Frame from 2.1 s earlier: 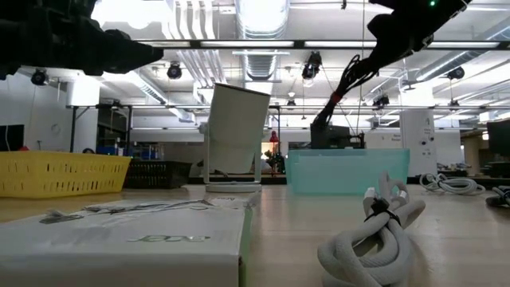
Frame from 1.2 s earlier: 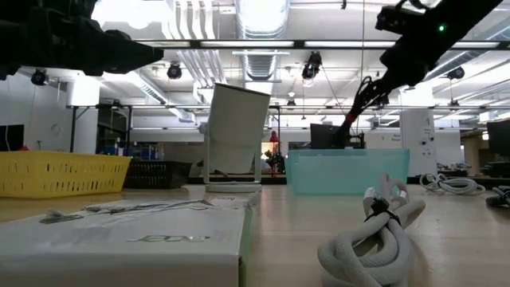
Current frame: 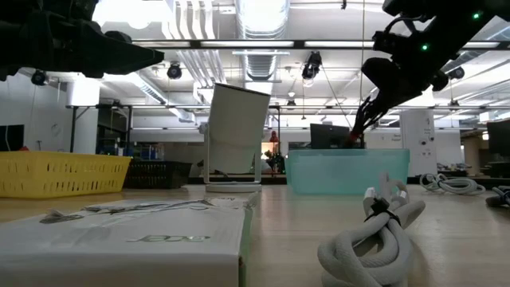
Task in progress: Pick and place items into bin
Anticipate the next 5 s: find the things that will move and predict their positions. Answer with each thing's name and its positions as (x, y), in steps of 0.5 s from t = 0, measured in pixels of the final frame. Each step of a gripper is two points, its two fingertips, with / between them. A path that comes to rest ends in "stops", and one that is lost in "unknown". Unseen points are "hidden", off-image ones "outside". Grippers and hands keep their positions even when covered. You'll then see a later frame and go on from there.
black cable bundle with red tie: (354, 135) (343, 140) (331, 152) (323, 162) (321, 165) (320, 167) (321, 174) (322, 181) stops
robot's right gripper: (373, 113)/(373, 113) (358, 116)/(358, 116) (342, 135)/(342, 135) (330, 138)/(330, 138) (326, 140)/(326, 140) (324, 143)/(324, 143) (319, 145)/(319, 146) (316, 144)/(321, 146) (303, 127)/(311, 131) (336, 79)/(341, 88) (389, 63)/(394, 74)

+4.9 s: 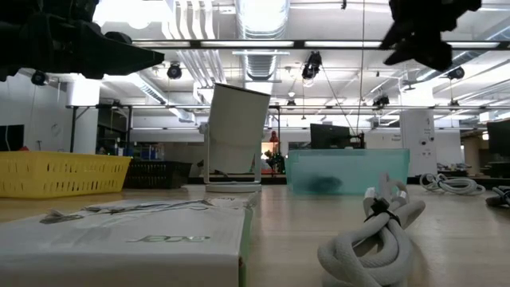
white coiled cable: (452, 185) (452, 185) (452, 185) (452, 185) (452, 185) (452, 185) (454, 186) (453, 185) (451, 183) (452, 180) (455, 170)
robot's right gripper: (382, 54)/(386, 66) (427, 109)/(436, 115) (445, 136)/(453, 138) (463, 163)/(473, 160) (456, 178)/(468, 175) (462, 193)/(473, 190) (466, 194)/(474, 192) (469, 194)/(470, 194) (475, 195)/(476, 195) (466, 188)/(466, 188) (472, 175)/(472, 175)

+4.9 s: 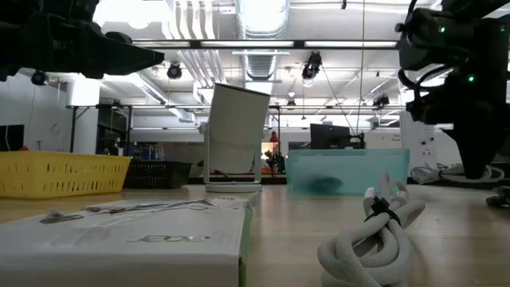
white coiled cable: (457, 174) (447, 157) (434, 142) (413, 126) (390, 113) (374, 106) (362, 98) (350, 95) (337, 95) stops
robot's right gripper: (476, 179)/(476, 179) (463, 164)/(463, 164) (451, 148)/(452, 149) (421, 133)/(421, 134) (391, 116)/(391, 117) (382, 123)/(382, 123) (362, 102)/(362, 102) (354, 110)/(354, 110) (346, 113)/(346, 113) (330, 111)/(330, 111) (336, 112)/(336, 112)

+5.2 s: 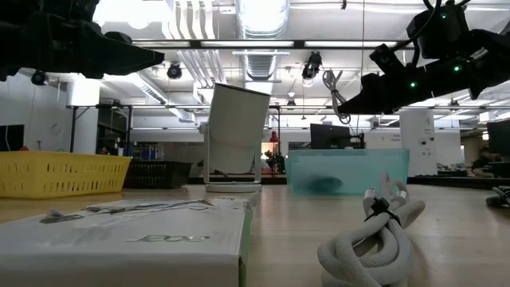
white coiled cable: (336, 96) (326, 104) (326, 96) (314, 120) (309, 122) (316, 128) (326, 143) (333, 163) (336, 178) (335, 182) (335, 183)
robot's right gripper: (336, 112)/(336, 112) (327, 117)/(327, 117) (337, 107)/(337, 107) (321, 129)/(321, 129) (320, 131)/(321, 131) (329, 136)/(329, 136) (335, 147)/(335, 147) (342, 167)/(342, 167) (340, 180)/(340, 180) stops

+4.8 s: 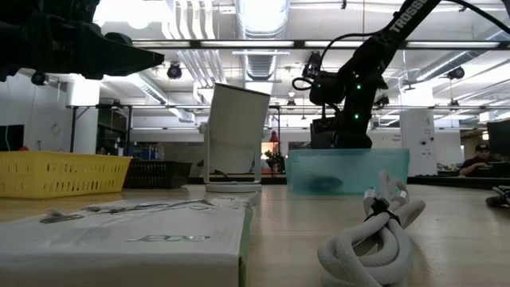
robot's right gripper: (339, 179)/(339, 179) (338, 178)/(339, 177) (337, 159)/(340, 158) (331, 143)/(334, 145) (347, 140)/(345, 142) (400, 109)/(387, 115) outside/(470, 94) outside/(506, 133) outside (506, 164)/(479, 163) (503, 161)/(465, 160)

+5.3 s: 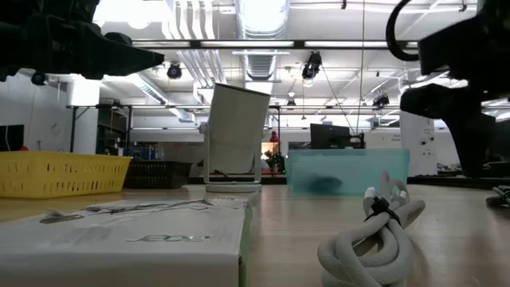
black coiled cable: (504, 197) (506, 198) (502, 198) (499, 198) (498, 198) (497, 195) (494, 189) (492, 186) (492, 186) (483, 182) (471, 178)
robot's left gripper: (159, 56)/(149, 55) (159, 56)/(149, 55) (158, 51)/(148, 45) (146, 48)/(145, 48) (136, 55)/(136, 55) (136, 58)/(136, 58) (136, 48)/(136, 48) (132, 57)/(132, 57) (117, 63)/(117, 63) (117, 66)/(117, 66) (118, 71)/(118, 71)
robot's right gripper: outside/(477, 181) outside/(502, 204) outside outside outside outside (504, 197)/(503, 197) (504, 197)/(502, 196) (504, 196)/(502, 196) (503, 196)/(502, 196) (488, 194)/(487, 194)

